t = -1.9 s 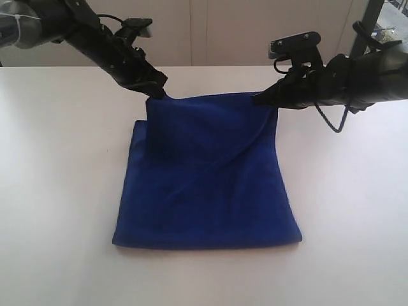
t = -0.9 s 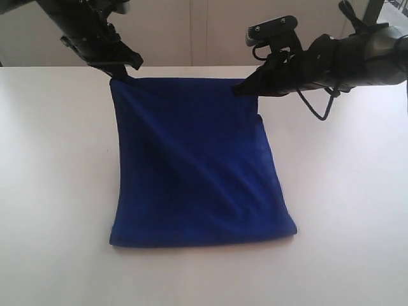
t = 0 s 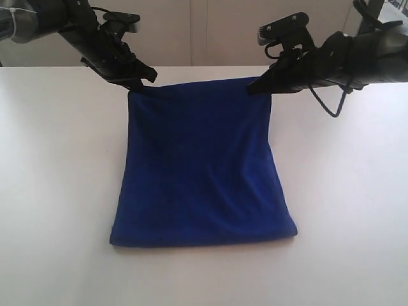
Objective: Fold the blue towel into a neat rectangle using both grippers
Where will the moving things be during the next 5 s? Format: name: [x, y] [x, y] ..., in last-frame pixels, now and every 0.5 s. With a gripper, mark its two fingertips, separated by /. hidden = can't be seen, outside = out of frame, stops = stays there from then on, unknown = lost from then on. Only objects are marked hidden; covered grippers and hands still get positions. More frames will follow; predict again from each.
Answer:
blue towel: [201, 166] [202, 168] [202, 173] [202, 175] stops
robot's left gripper: [137, 88]/[140, 89] [138, 86]/[140, 87] [140, 102]/[142, 103] [138, 103]/[145, 105] [128, 99]/[146, 105] [115, 94]/[117, 94] [118, 132]/[120, 133] [124, 208]/[126, 209] [123, 213]/[125, 214] [112, 169]/[114, 171] [129, 217]/[129, 221]
robot's right gripper: [270, 79]/[270, 79] [268, 76]/[268, 75] [266, 97]/[267, 96] [265, 101]/[270, 98] [259, 98]/[276, 90] [267, 86]/[268, 86] [287, 161]/[288, 161] [285, 212]/[286, 212] [284, 223]/[284, 223] [292, 190]/[292, 190] [290, 222]/[291, 210]

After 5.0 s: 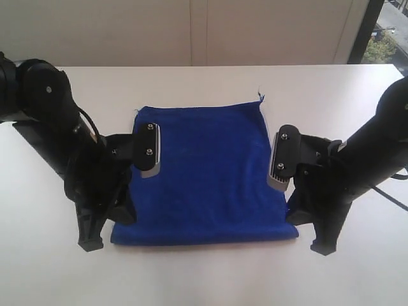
blue towel: [203, 177] [203, 177] [203, 177] [202, 178] [201, 180] [199, 193] [199, 199] [201, 175] [201, 164] stops
robot's left gripper: [129, 217]/[129, 221] [129, 220]/[125, 247] [124, 225]/[119, 252] [122, 234]/[118, 258] [115, 239]/[115, 243] [97, 245]/[97, 249] [101, 233]/[101, 236] [112, 141]/[113, 144] [120, 125]/[121, 128] [116, 115]/[125, 139] [103, 136]/[111, 147]
robot's right gripper: [290, 222]/[291, 210] [291, 243]/[289, 223] [290, 243]/[288, 222] [289, 248]/[287, 233] [288, 241]/[288, 240] [295, 251]/[295, 249] [289, 215]/[289, 214] [291, 126]/[291, 125] [279, 117]/[280, 116] [274, 128]/[283, 108] [275, 126]/[278, 123]

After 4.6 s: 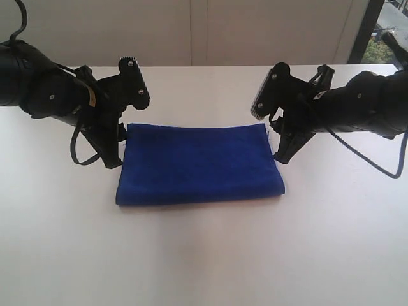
robot's left gripper: [116, 115]/[125, 140] [101, 142]/[103, 144] [94, 128]/[96, 128] [100, 160]/[102, 160] [100, 161]/[102, 161] [99, 163]/[101, 163] [100, 160]/[101, 160] [89, 158]/[91, 158] [122, 158]/[124, 158] [124, 186]/[126, 186] [124, 187]/[126, 187]
robot's right gripper: [273, 128]/[284, 108] [274, 132]/[274, 132] [286, 124]/[286, 124] [297, 163]/[297, 163] [283, 185]/[283, 185] [281, 193]/[281, 193] [277, 194]/[277, 194] [294, 184]/[294, 184] [261, 180]/[261, 180] [260, 182]/[260, 182] [266, 182]/[266, 182]

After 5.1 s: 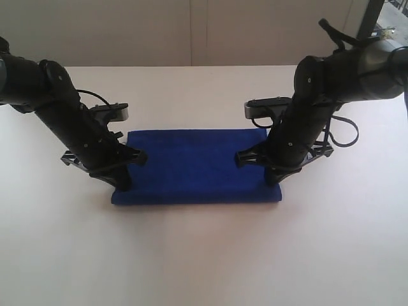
robot's left gripper: [124, 187]/[126, 187] [124, 187]/[125, 187] [118, 144]/[120, 145] [37, 134]/[40, 134] outside outside stops
robot's right gripper: [267, 182]/[267, 182] [279, 184]/[279, 184] [282, 133]/[282, 133] [328, 125]/[328, 125] outside outside outside outside outside outside outside

